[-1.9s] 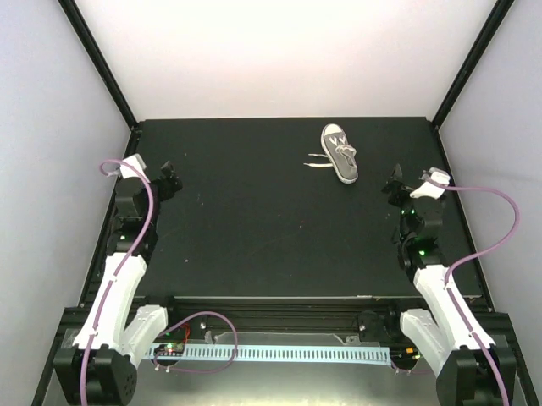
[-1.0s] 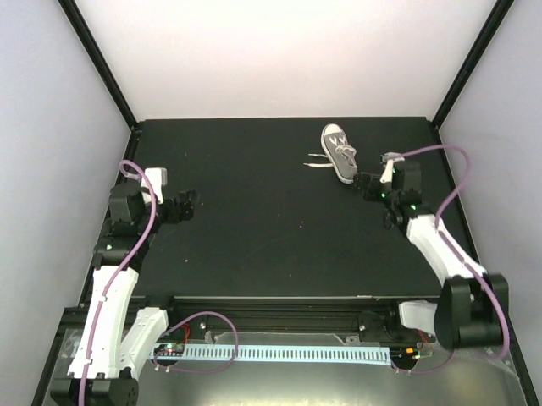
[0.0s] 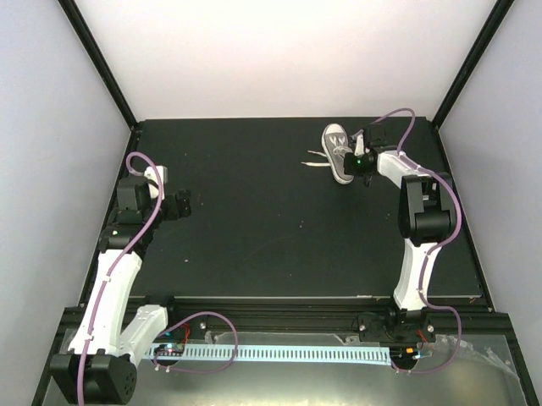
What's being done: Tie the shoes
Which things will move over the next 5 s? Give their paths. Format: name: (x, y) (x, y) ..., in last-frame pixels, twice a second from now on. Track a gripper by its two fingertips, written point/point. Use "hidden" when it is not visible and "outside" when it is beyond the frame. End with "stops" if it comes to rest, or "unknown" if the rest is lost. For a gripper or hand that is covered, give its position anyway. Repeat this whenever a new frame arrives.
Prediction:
grey sneaker with white laces: (338, 153) (383, 120) (368, 151) (322, 201) (295, 218) stops
robot's left gripper: (156, 195)/(189, 193) (158, 193)/(191, 190) (151, 162)/(185, 159) (151, 168)/(185, 165) stops
robot's right gripper: (348, 168)/(348, 169) (374, 146)/(375, 146) (392, 157)/(393, 158) (328, 220)/(329, 220) (306, 236)/(307, 236) (288, 232)/(308, 237) (350, 186)/(378, 198) (335, 188)/(354, 195) (329, 196)/(346, 201) (326, 197)/(339, 199) (330, 198)/(338, 198)

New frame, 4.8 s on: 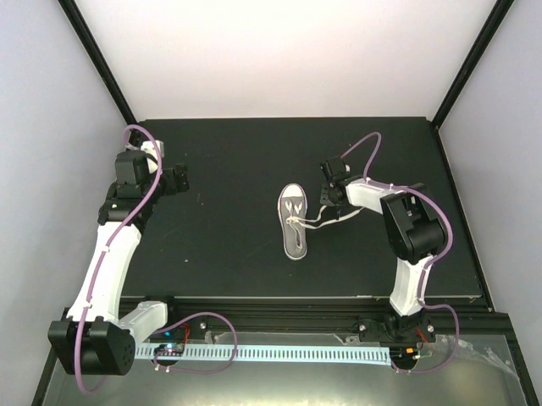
robot's left gripper: (152, 171)/(185, 168) (152, 171)/(185, 168) (152, 171)/(185, 168) (145, 171)/(180, 167) (144, 171)/(179, 167) (189, 181)/(216, 181) (228, 242)/(246, 241) (230, 249)/(243, 249) (239, 249)/(240, 249) (253, 221)/(253, 221) (259, 217)/(259, 217)
robot's right gripper: (330, 198)/(338, 198) (330, 198)/(333, 198) (328, 194)/(328, 194) (265, 178)/(265, 178) (236, 220)/(250, 215) (288, 187)/(314, 183) (317, 201)/(343, 202) (312, 200)/(337, 200) (305, 204)/(329, 200) (283, 225)/(301, 214) (258, 238)/(270, 227)

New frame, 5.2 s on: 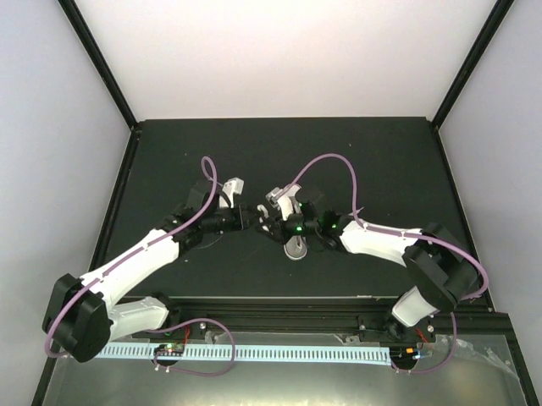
robot's left gripper: (260, 214)/(260, 214) (238, 194)/(256, 196) (252, 187)/(268, 199) (279, 191)/(290, 203) (294, 190)/(294, 190) (291, 197)/(291, 198) (287, 205)/(287, 205) (285, 203)/(285, 203) stops
robot's right gripper: (257, 228)/(259, 226) (270, 172)/(271, 172) (282, 169)/(282, 169) (283, 170)/(283, 170) (289, 172)/(289, 172) (297, 171)/(319, 173) (332, 193)/(359, 198) (332, 211)/(356, 216) (332, 216)/(352, 221) (331, 212)/(343, 214) (332, 212)/(332, 212)

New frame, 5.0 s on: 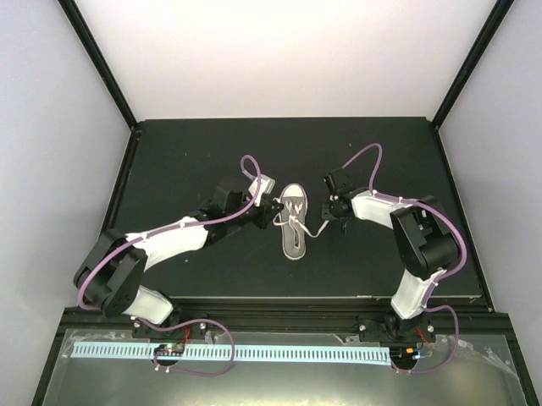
robot's left gripper: (283, 206)/(283, 206) (297, 202)/(297, 202) (301, 203)/(302, 203) (302, 199)/(305, 201) (302, 197)/(306, 201) (301, 194)/(306, 199) (303, 192)/(307, 196) (304, 196)/(304, 196) (299, 200)/(299, 200) stops
robot's right gripper: (331, 212)/(332, 212) (317, 168)/(317, 168) (309, 168)/(310, 168) (309, 168)/(309, 168) (308, 169)/(308, 168) (307, 168)/(307, 168) (306, 169)/(306, 169) (304, 170)/(304, 170) (293, 163)/(312, 162) (311, 204)/(321, 204) (301, 208)/(308, 207)

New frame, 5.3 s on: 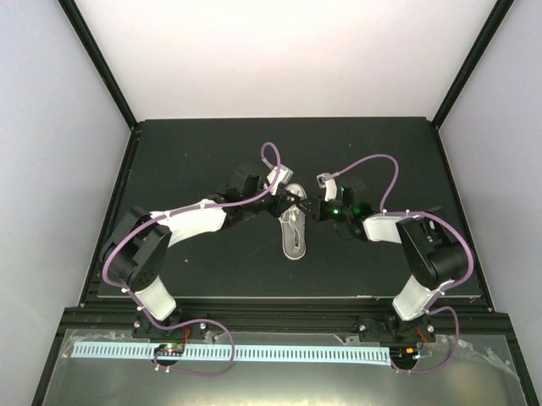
robot's left gripper: (298, 198)/(299, 199) (298, 198)/(298, 198) (297, 197)/(297, 197) (295, 208)/(295, 208) (295, 207)/(296, 207) (295, 207)/(296, 207) (295, 208)/(295, 208) (295, 182)/(302, 187) (272, 205)/(283, 212) (274, 210)/(280, 213) (280, 203)/(285, 205)
robot's right gripper: (297, 204)/(302, 203) (305, 200)/(305, 200) (303, 213)/(303, 213) (288, 236)/(288, 235) (299, 225)/(316, 218) (290, 225)/(304, 217) (290, 216)/(295, 213) (295, 208)/(295, 208) stops

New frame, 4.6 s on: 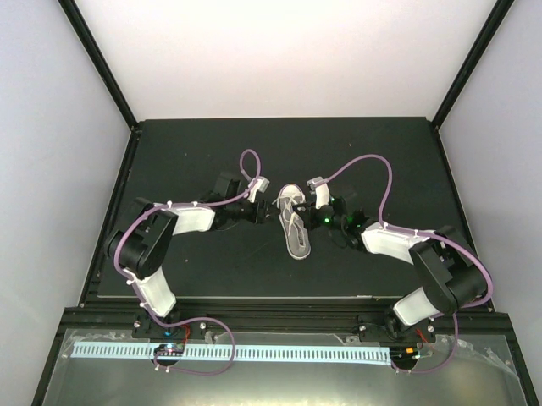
robot's left gripper: (274, 210)/(280, 212) (281, 203)/(286, 205) (289, 204)/(292, 207) (290, 212)/(292, 215) (290, 214)/(293, 217) (291, 213)/(293, 216) (291, 212)/(293, 215) (294, 212)/(296, 215) (296, 214)/(296, 214) (293, 209)/(293, 209) (291, 214)/(294, 217)

